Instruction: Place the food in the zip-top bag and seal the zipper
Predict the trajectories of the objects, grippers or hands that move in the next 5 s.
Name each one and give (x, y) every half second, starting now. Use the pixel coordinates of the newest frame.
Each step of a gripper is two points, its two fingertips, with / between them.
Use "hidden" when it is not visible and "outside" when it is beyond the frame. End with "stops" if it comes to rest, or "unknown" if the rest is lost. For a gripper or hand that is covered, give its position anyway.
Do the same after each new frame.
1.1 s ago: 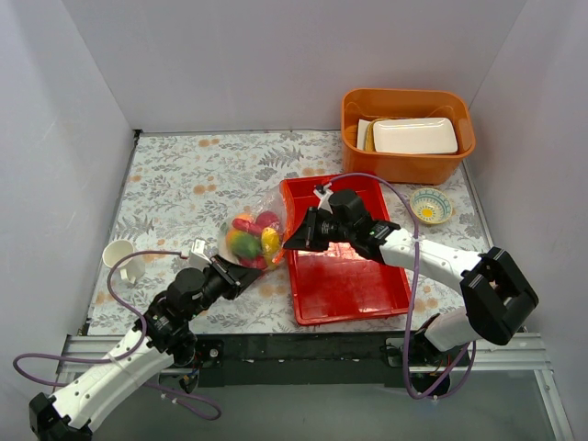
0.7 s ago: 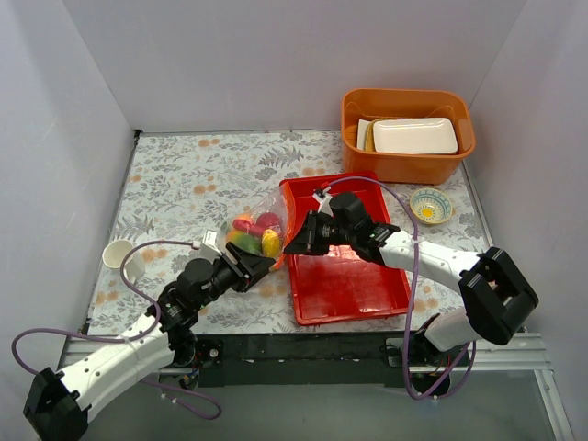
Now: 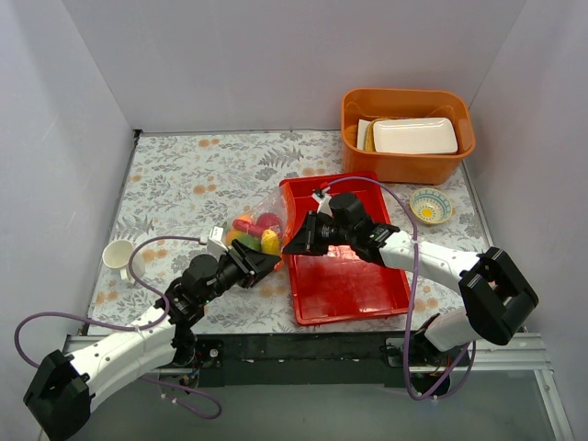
clear zip-top bag of toy food: (256, 233) (256, 233) (256, 233) (256, 233) (257, 234) (256, 236) (254, 238) (254, 240) (254, 242) stops
robot's left gripper: (275, 264)/(279, 257) (274, 265)/(280, 255) (273, 269)/(280, 259) (277, 264)/(279, 260) (277, 262)/(277, 261) (270, 268)/(270, 267) (268, 271)/(268, 270) (265, 273)/(265, 272) (261, 274)/(262, 273) (259, 275)/(260, 275) (255, 277)/(256, 276)
robot's right gripper: (284, 250)/(284, 250) (283, 251)/(284, 251) (283, 251)/(284, 251) (283, 251)/(283, 252) (283, 252)/(283, 252) (280, 253)/(281, 253) (281, 250)/(282, 251) (285, 248)/(286, 248) (286, 243)/(287, 243) (290, 238)/(290, 238) (290, 236)/(291, 237)

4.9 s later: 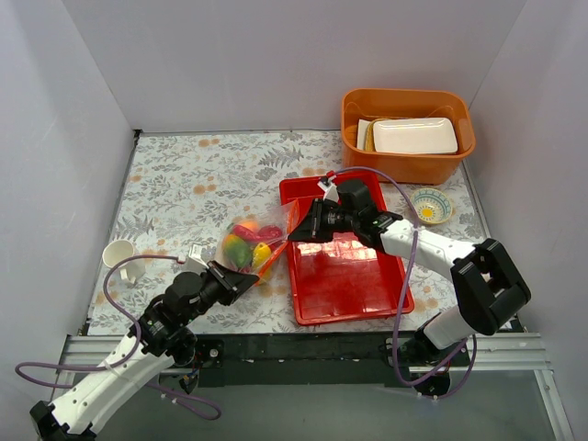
robot's left gripper: (256, 277)/(257, 276) (253, 278)/(253, 277) (250, 279)/(251, 278) (247, 280)/(248, 279) (246, 280)/(247, 279) (246, 280)/(247, 279) (248, 278)/(248, 277) (252, 278)/(253, 277) (261, 274)/(274, 271) (264, 259)/(290, 265) (234, 187)/(263, 185)
robot's right gripper: (290, 236)/(291, 236) (293, 234)/(294, 234) (297, 226)/(298, 226) (303, 216)/(304, 217) (305, 212)/(306, 212) (305, 212)/(306, 213) (313, 199)/(321, 202) (332, 195)/(345, 197) (343, 207)/(359, 209) (366, 203)/(385, 206) (372, 205)/(392, 208)

